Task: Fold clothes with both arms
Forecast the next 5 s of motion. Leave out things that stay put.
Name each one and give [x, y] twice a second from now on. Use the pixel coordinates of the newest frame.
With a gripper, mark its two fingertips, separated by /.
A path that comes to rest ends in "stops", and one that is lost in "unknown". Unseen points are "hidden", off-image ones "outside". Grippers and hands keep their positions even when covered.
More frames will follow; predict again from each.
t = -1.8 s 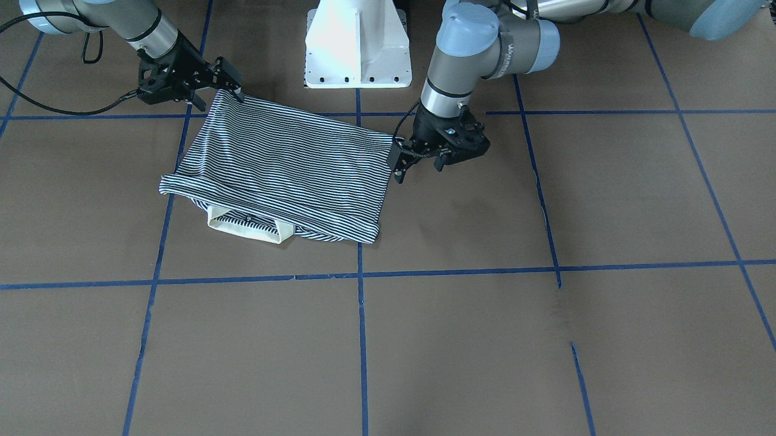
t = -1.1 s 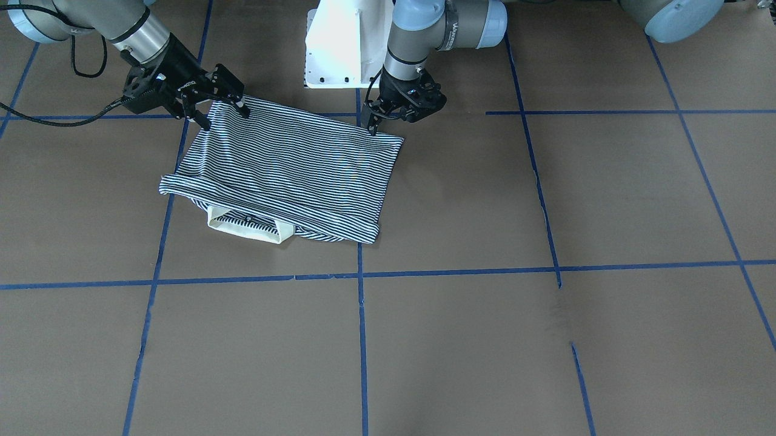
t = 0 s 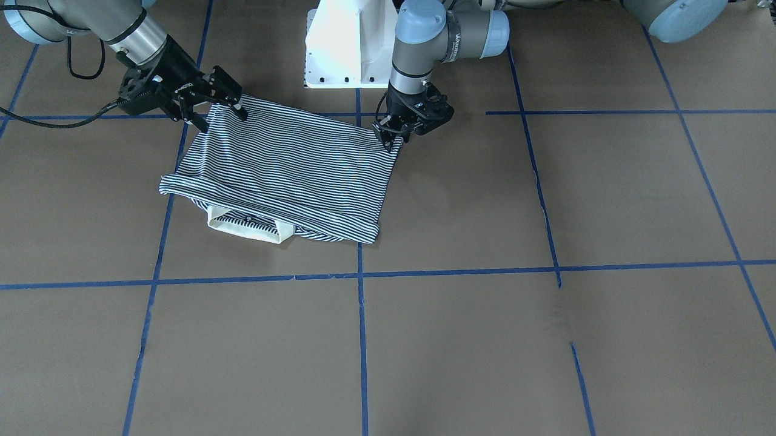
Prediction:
striped shirt with white collar: [289, 173] [310, 186] [332, 200] [352, 214] [364, 231] [370, 241] stops
robot's left gripper: [404, 141]/[387, 150] [399, 147]/[398, 148] [421, 177]/[420, 178] [453, 278]/[452, 278] [448, 333]/[441, 336] [464, 314]/[421, 324] [479, 254]/[434, 259] [503, 221]/[457, 223] [515, 215]/[470, 215] stops
robot's right gripper: [245, 119]/[210, 130] [244, 119]/[209, 130] [244, 119]/[208, 130] [242, 119]/[207, 130] [241, 125]/[205, 135] [247, 146]/[209, 154] [301, 169]/[257, 173] [347, 190]/[305, 189] [332, 188]/[291, 186] [330, 184]/[290, 183] [327, 184]/[287, 183]

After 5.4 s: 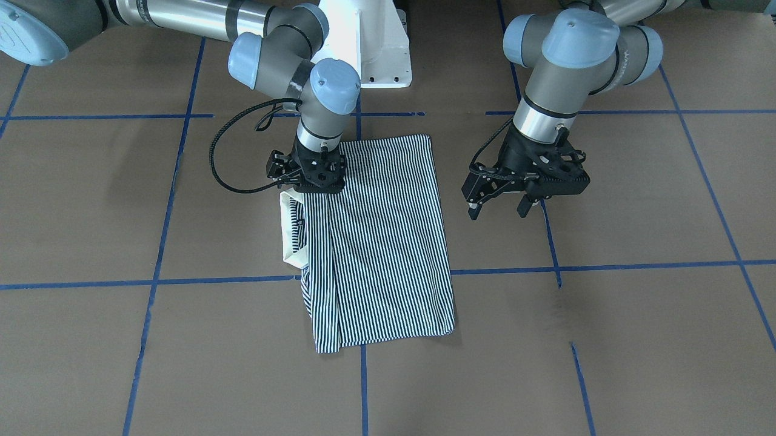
robot's right gripper: [321, 186]/[281, 185] [311, 189]/[270, 188] [280, 192]/[238, 191] [247, 195]/[203, 195] [263, 213]/[216, 217] [315, 246]/[271, 254] [316, 252]/[273, 260] [309, 252]/[267, 261] [289, 263]/[245, 273] [220, 297]/[168, 311] [245, 292]/[193, 308]

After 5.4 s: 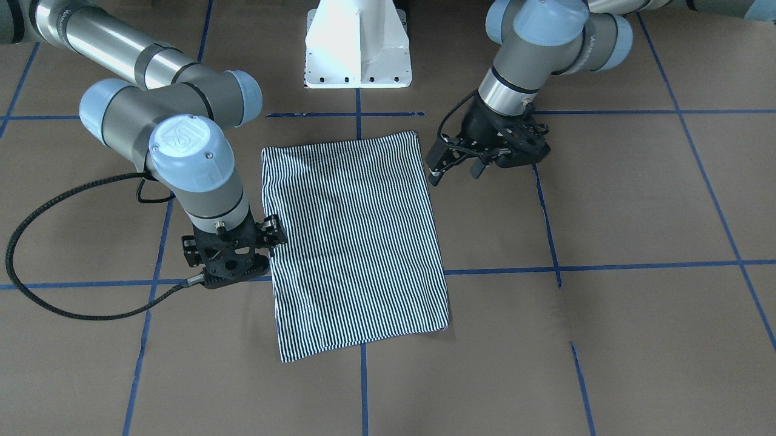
robot's left gripper: [472, 177]/[433, 183] [423, 138]/[392, 150] [423, 132]/[395, 146] [425, 135]/[399, 150] [422, 138]/[399, 151] [411, 145]/[408, 147] [410, 142]/[409, 142] [416, 142]/[415, 143] [415, 143]/[415, 143] [411, 137]/[411, 137] [410, 135]/[410, 135]
robot's right gripper: [269, 254]/[219, 267] [272, 209]/[222, 218] [273, 206]/[224, 214] [275, 205]/[226, 214] [275, 205]/[226, 214] [274, 206]/[225, 214] [278, 202]/[229, 209] [311, 174]/[268, 170] [334, 163]/[301, 148] [330, 171]/[298, 154] [325, 172]/[294, 155]

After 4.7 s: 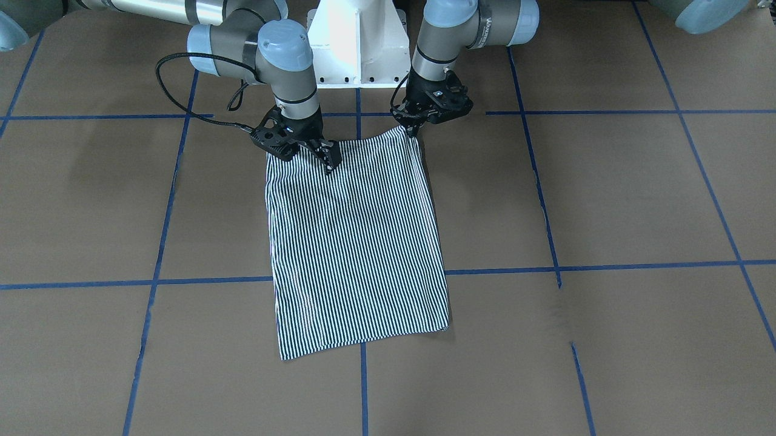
striped shirt with white collar: [354, 242] [354, 242] [354, 241] [354, 241] [354, 237] [354, 232] [354, 221] [354, 205] [354, 191] [354, 206] [356, 217]
robot's left gripper: [411, 136]/[410, 136] [410, 136]/[410, 136] [410, 135]/[410, 136] [410, 135]/[409, 135] [410, 135]/[410, 136] [410, 132]/[410, 133] [415, 102]/[414, 102] [412, 77]/[412, 77] [417, 100]/[416, 100] [423, 129]/[422, 129] [428, 174]/[427, 174]
robot's right gripper: [328, 172]/[297, 154] [323, 173]/[292, 155] [321, 175]/[291, 156] [315, 174]/[298, 164] [311, 169]/[308, 168] [314, 167]/[311, 165] [319, 129]/[317, 128] [323, 111]/[320, 111] [311, 146]/[309, 145] [318, 185]/[315, 184] [319, 218]/[316, 217]

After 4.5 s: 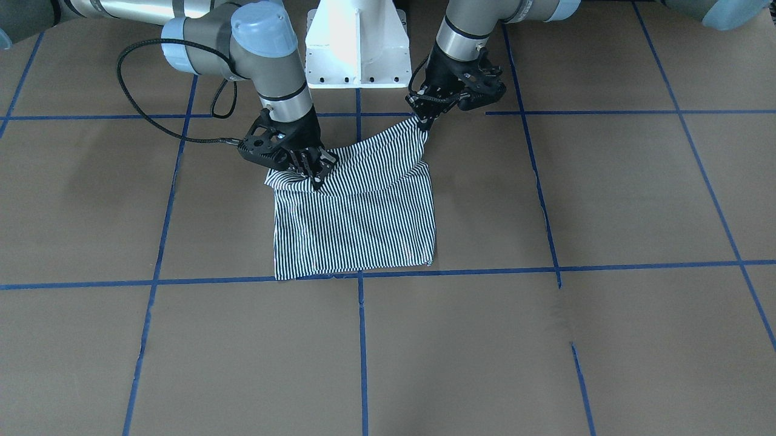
striped shirt with white collar: [354, 207] [356, 218] [358, 225] stops
robot's left gripper: [423, 130]/[422, 130] [429, 183]/[428, 183] [504, 268]/[483, 279] [533, 254]/[492, 268] [562, 241]/[520, 251] [566, 240]/[524, 250] [566, 240]/[524, 249] [564, 237]/[522, 247] [568, 238]/[525, 247] [660, 242]/[610, 244] outside/[774, 210]
robot's right gripper: [318, 187]/[315, 186] [321, 224]/[317, 222] [320, 300]/[291, 288] [334, 279]/[291, 264] [358, 221]/[314, 211] [365, 216]/[323, 209] [341, 245]/[298, 241] [267, 305]/[216, 307] [225, 330]/[166, 337] [96, 316]/[29, 329] outside

